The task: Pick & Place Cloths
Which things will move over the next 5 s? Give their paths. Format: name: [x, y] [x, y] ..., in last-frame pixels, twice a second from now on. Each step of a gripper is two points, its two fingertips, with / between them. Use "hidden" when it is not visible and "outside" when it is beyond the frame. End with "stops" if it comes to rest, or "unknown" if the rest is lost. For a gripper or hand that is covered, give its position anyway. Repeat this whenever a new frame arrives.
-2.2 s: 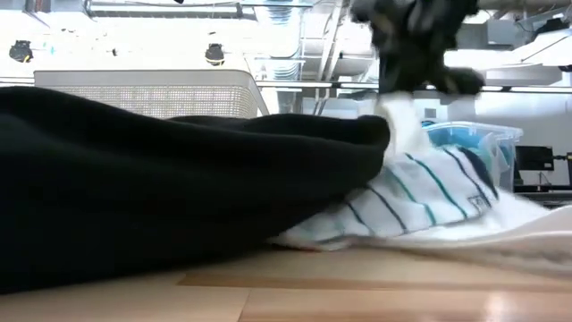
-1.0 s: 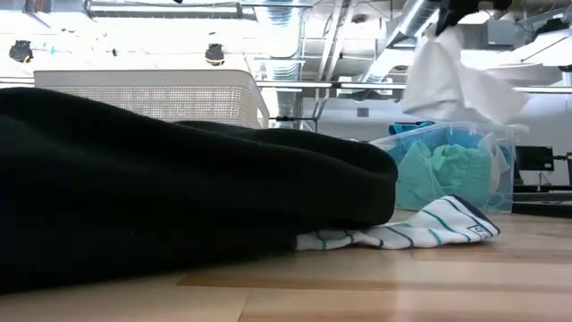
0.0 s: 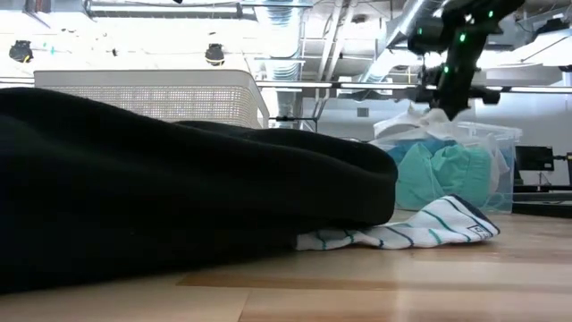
white cloth: [429, 131] [427, 140] [423, 140] [422, 141] [420, 152] [419, 157] [415, 158] [417, 154] stops
clear plastic bin with teal clothes: [446, 167] [444, 167] [441, 167] stops
robot's right gripper: [435, 131]/[435, 131] [428, 167]/[429, 167] [422, 132]/[427, 132] [411, 114]/[409, 112] [419, 174]/[419, 174] [414, 179]/[414, 179] [407, 192]/[407, 192] [412, 164]/[412, 164] [417, 114]/[417, 113] [442, 165]/[442, 165] [441, 170]/[441, 170]

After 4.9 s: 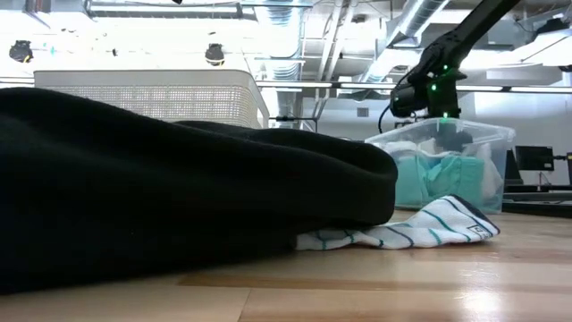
black garment: [170, 188] [170, 188] [170, 188] [170, 188] [170, 187] [170, 184] [196, 120] [147, 47] [94, 24] [79, 22] [64, 20]
robot's left gripper: outside outside outside [177, 2]/outside [209, 131]/[178, 114] [179, 215]/[176, 215] outside outside outside outside outside
robot's right gripper: [447, 181]/[447, 181] [429, 116]/[428, 115] [435, 46]/[432, 54] [494, 1]/[476, 38] outside/[531, 64] [570, 23]/[531, 73] [553, 26]/[531, 58] [525, 38]/[511, 63] [526, 38]/[510, 63] [527, 38]/[509, 63] [504, 48]/[487, 69]

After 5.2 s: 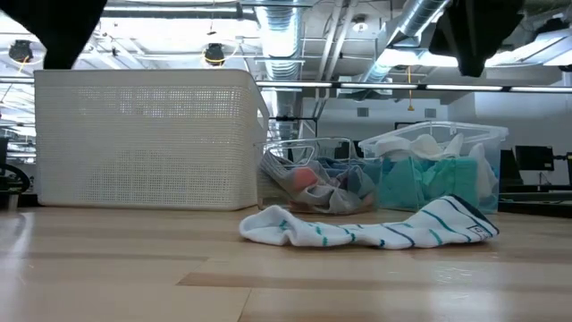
black garment: [58, 20] [93, 27] [211, 43] [185, 70] [170, 130] [168, 136] [166, 142] stops
robot's left gripper: outside outside outside outside [178, 112]/[179, 112] [179, 129]/[188, 126] [168, 106]/[187, 98] [203, 14]/outside [231, 3]/outside [319, 73]/[317, 41] [326, 197]/[322, 193]
robot's right gripper: [483, 56]/[470, 75] [457, 66]/[448, 82] [458, 66]/[449, 82] [447, 69]/[441, 83] [444, 69]/[439, 83] [423, 69]/[422, 84] [430, 61]/[427, 86] [429, 61]/[428, 86] [451, 115]/[443, 135] outside outside

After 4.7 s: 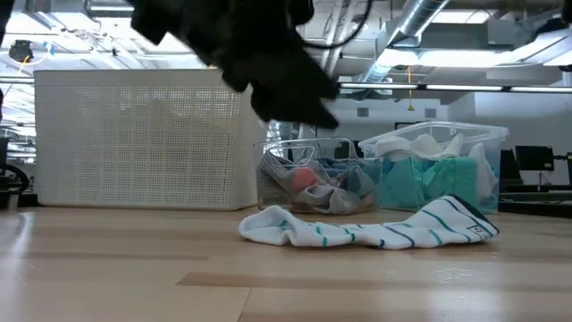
white striped sock: [374, 228] [374, 228] [362, 213] [339, 56] [327, 72] [327, 108] [315, 144] [308, 160] stops
robot's left gripper: [335, 120]/[334, 93] [323, 228]/[319, 236] [305, 197]/[305, 197] [317, 18]/[317, 18] [305, 56]/[305, 56] [313, 96]/[314, 96] [307, 82]/[316, 72] outside outside outside outside
robot's right gripper: outside outside outside outside outside/[549, 4] outside/[550, 3] outside/[549, 1] outside outside outside outside

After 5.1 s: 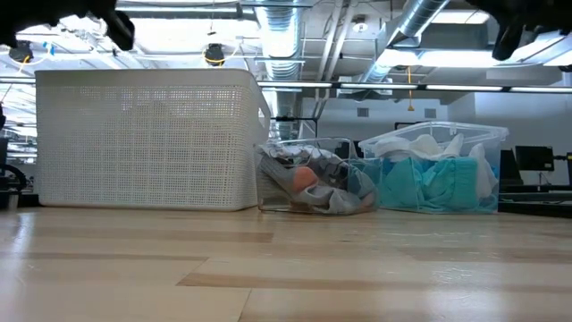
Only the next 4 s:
robot's left gripper: outside [131, 15]/[131, 15] [120, 18]/[120, 18] [119, 17]/[119, 17] [119, 15]/[119, 15] [119, 14]/[119, 14] stops
robot's right gripper: outside [457, 16]/[457, 16] [451, 52]/[451, 52] [455, 59]/[455, 59] [454, 64]/[454, 64] stops

